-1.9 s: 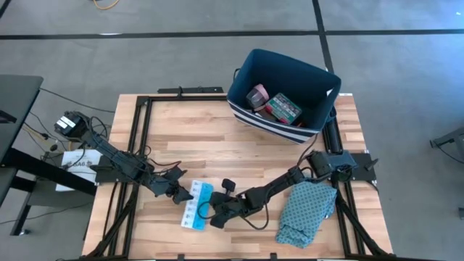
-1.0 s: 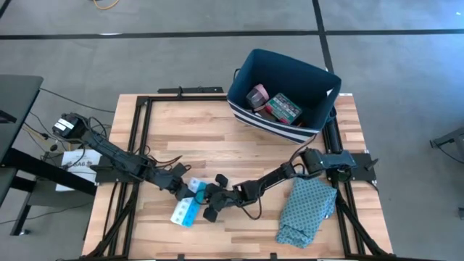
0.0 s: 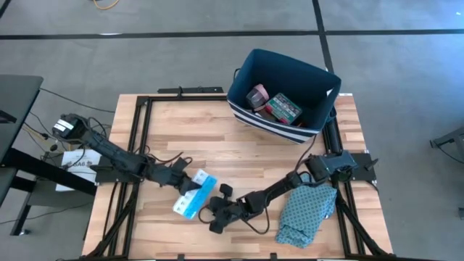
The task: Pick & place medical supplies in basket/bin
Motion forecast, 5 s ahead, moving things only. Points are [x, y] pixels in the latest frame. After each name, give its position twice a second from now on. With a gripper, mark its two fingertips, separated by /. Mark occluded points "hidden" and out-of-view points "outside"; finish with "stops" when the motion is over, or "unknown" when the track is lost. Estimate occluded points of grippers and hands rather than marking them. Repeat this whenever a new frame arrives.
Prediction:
white and blue pill organizer: [195, 194] [227, 137] [266, 96] [271, 94] [273, 108] [270, 120] stops
robot's left gripper: [200, 185]/[202, 187] [225, 138]/[226, 144] [272, 78]/[276, 83] [272, 84]/[276, 87] [268, 86]/[273, 92] [267, 61]/[272, 67] [202, 69]/[207, 80] [129, 102]/[131, 114] [158, 134]/[157, 146] [178, 138]/[178, 148] [181, 141]/[181, 151]
robot's right gripper: [207, 209]/[207, 209] [208, 211]/[208, 211] [203, 201]/[203, 201] [202, 204]/[202, 204] [202, 203]/[202, 203] [203, 202]/[203, 202] [213, 188]/[213, 188] [275, 178]/[275, 178] [304, 168]/[304, 168] [303, 136]/[303, 136] [315, 100]/[315, 100]

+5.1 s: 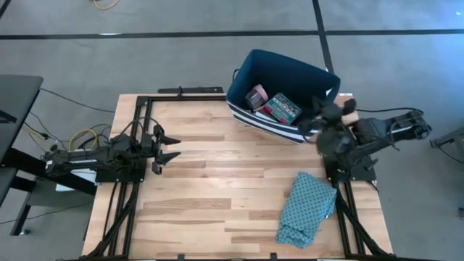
robot's right gripper: [315, 96]/[315, 96] [273, 124]/[273, 124] [287, 155]/[287, 155] [291, 164]/[291, 164] [289, 161]/[289, 161] stops

